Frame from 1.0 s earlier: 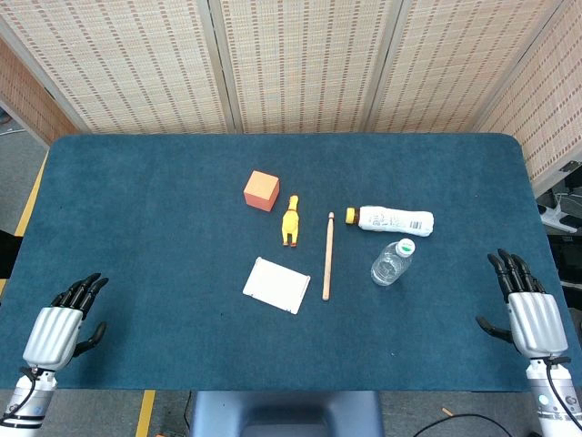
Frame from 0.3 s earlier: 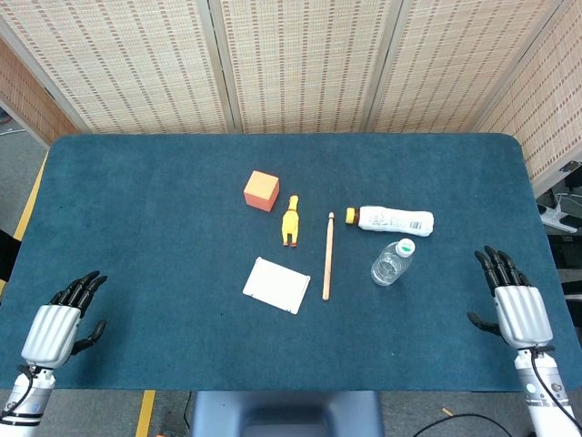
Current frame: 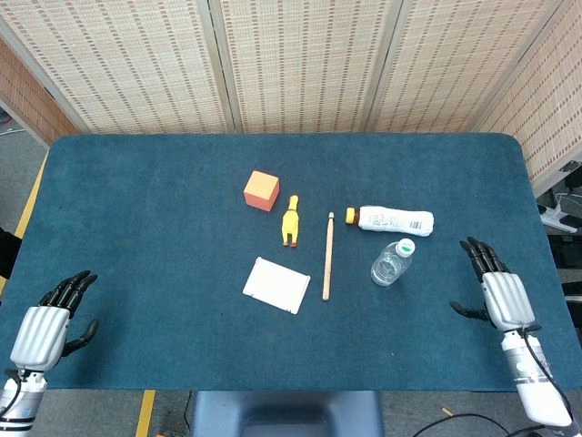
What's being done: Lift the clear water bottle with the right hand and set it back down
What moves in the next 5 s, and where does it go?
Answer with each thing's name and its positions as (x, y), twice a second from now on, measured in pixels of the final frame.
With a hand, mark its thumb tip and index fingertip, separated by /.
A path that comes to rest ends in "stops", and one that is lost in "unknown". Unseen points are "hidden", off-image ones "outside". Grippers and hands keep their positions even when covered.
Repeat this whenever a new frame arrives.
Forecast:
clear water bottle: (392, 262) (392, 262) (393, 264) (418, 241) (416, 245) (402, 255) (423, 243) (397, 255) (401, 254) (381, 263) (399, 259)
left robot hand: (96, 320)/(96, 276) (96, 321)/(96, 276) (96, 321)/(97, 277) (99, 323)/(101, 278) (100, 323)/(102, 279) (100, 323)/(101, 278) (99, 323)/(100, 278) (99, 323)/(100, 278) (100, 323)/(102, 279) (102, 325)/(105, 280) (105, 327)/(110, 283)
right robot hand: (451, 303)/(461, 242) (404, 292)/(409, 232) (387, 267)/(387, 242) (408, 253)/(406, 224) (408, 258)/(403, 227) (397, 262)/(393, 236) (417, 258)/(409, 227) (390, 269)/(383, 240) (393, 268)/(387, 239) (370, 275)/(366, 249) (393, 261)/(394, 239)

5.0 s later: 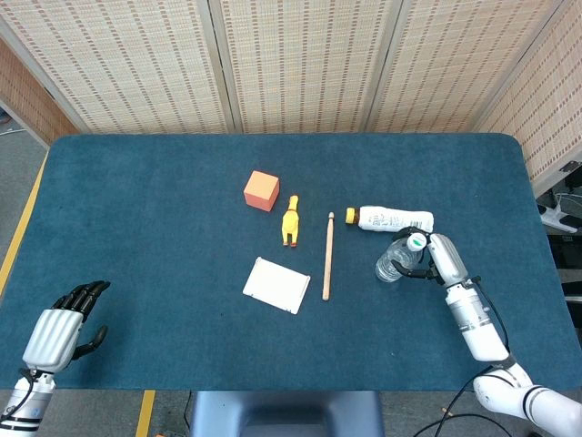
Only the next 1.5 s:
right robot hand: (393, 261)/(394, 239) (401, 265)/(407, 226) (416, 278)/(425, 217) (433, 287)/(440, 224)

